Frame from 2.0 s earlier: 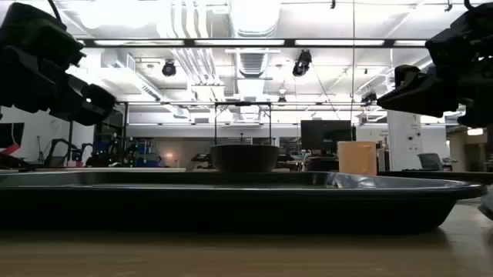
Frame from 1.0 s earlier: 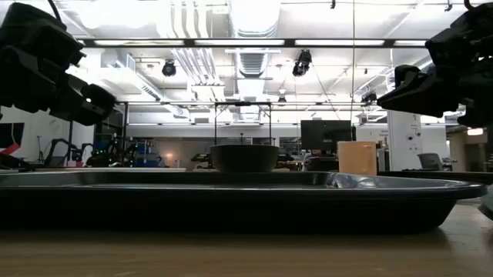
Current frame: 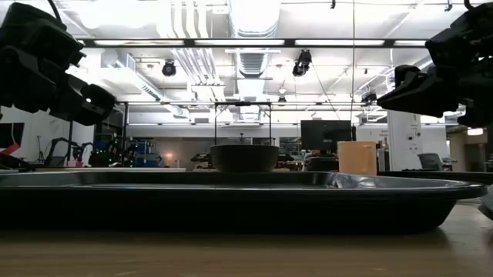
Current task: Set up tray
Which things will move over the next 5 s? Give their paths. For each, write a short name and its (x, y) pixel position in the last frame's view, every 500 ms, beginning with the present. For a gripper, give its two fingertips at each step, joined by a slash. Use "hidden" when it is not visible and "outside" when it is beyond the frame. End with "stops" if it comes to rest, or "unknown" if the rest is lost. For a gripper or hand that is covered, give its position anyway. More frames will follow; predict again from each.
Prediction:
robot's right gripper: (380, 107)/(376, 106) (380, 107)/(376, 106) (380, 107)/(376, 106) (380, 107)/(376, 106) (379, 107)/(376, 105) (376, 93)/(373, 96) (364, 64)/(364, 67) (369, 71)/(372, 75) (350, 110)/(359, 113) (341, 136)/(347, 138) (352, 147)/(357, 148)

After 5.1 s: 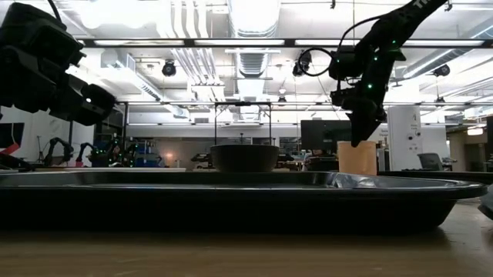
orange mug: (357, 160) (358, 160) (361, 158) (330, 120) (306, 102) (281, 85) (260, 72) (246, 69) (239, 64) (228, 57) (219, 50)
robot's left gripper: (74, 103)/(54, 96) (74, 103)/(54, 96) (74, 102)/(54, 96) (76, 98)/(57, 90) (75, 100)/(56, 92) (107, 75)/(93, 67) (155, 29)/(149, 22) (204, 72)/(200, 72) (217, 55)/(217, 54) (219, 49)/(221, 48) (220, 49)/(221, 48)
robot's right gripper: (353, 148)/(358, 148) (358, 151)/(359, 151) (354, 147)/(354, 147) (330, 102)/(330, 102) (295, 69)/(295, 69) (278, 77)/(278, 77) (248, 40)/(248, 40) (241, 52)/(241, 52) (234, 46)/(234, 46) (223, 38)/(223, 38) (213, 29)/(213, 29)

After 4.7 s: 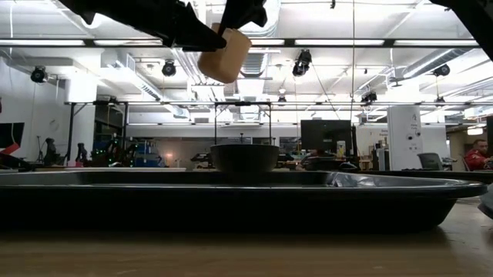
orange mug: (224, 55) (216, 47) (210, 51) (202, 55) (180, 72) (159, 82) (149, 89) (142, 97) (137, 107) (145, 106) (164, 115)
robot's left gripper: (220, 49)/(221, 47) (220, 48)/(221, 47) (221, 47)/(221, 47) (215, 54)/(215, 54) (186, 61)/(186, 61) (160, 76)/(160, 76) (150, 79)/(150, 79) (136, 85)/(136, 85) (130, 102)/(130, 102) (129, 102)/(129, 102) (163, 113)/(163, 113)
robot's right gripper: (220, 36)/(220, 36) (212, 28)/(213, 28) (211, 27)/(211, 27) (209, 17)/(212, 22) outside outside outside outside/(255, 5) stops

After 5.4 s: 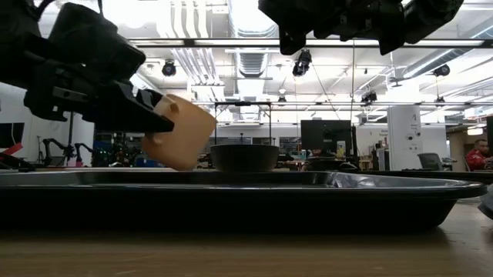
orange mug: (179, 132) (182, 142) (185, 148) (185, 150) (188, 153) stops
robot's left gripper: (173, 130)/(173, 130) (183, 148)/(183, 148) (180, 157)/(180, 157) (178, 162)/(177, 162) (180, 169)/(171, 170) (181, 166)/(172, 166) (173, 169)/(165, 171) (161, 150)/(153, 150) (151, 117)/(142, 114) (147, 70)/(139, 65) (146, 87)/(141, 84)
robot's right gripper: outside/(255, 5) outside/(255, 5) outside/(256, 4) outside/(255, 5) outside/(256, 4) outside/(255, 5) outside/(256, 6) (257, 18)/(253, 25) (248, 87)/(248, 90) (234, 120)/(235, 122) (231, 124)/(233, 126)

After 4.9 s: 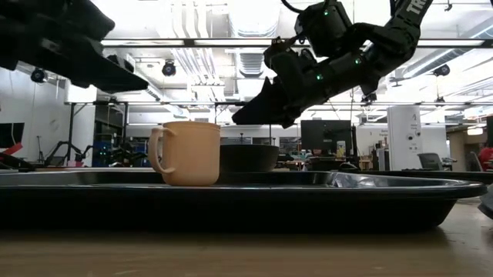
orange mug: (189, 153) (189, 153) (182, 154) (153, 154) (131, 154) (121, 154) (121, 155) (121, 155) (120, 155) (113, 155) (100, 155)
robot's left gripper: (144, 87)/(137, 85) (137, 81)/(133, 78) (126, 81)/(122, 77) (116, 74)/(110, 70) (117, 79)/(111, 76) stops
robot's right gripper: (231, 123)/(233, 125) (228, 125)/(230, 127) (210, 141)/(212, 143) (178, 142)/(181, 144) (159, 140)/(163, 142) (153, 145)/(158, 147) (152, 149)/(156, 151) (147, 134)/(152, 137) (149, 130)/(153, 133) (147, 145)/(151, 148) (132, 150)/(136, 152)

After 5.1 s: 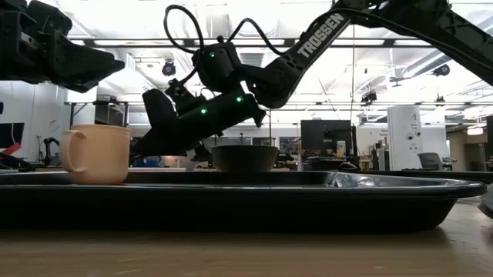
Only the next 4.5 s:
robot's left gripper: (117, 78)/(111, 74) (117, 80)/(111, 76) (117, 80)/(111, 76) (117, 81)/(111, 77) (117, 80)/(111, 78) (118, 82)/(111, 80) (118, 86)/(112, 84) (118, 86)/(112, 83) (122, 86)/(118, 85) (127, 73)/(125, 70)
robot's right gripper: (132, 150)/(136, 152) (147, 156)/(152, 159) (160, 137)/(163, 138) (226, 73)/(225, 78) (306, 45)/(302, 49) (370, 32)/(362, 38) (383, 48)/(377, 52) (393, 84)/(386, 88) (396, 97)/(391, 99) (397, 109)/(392, 110)

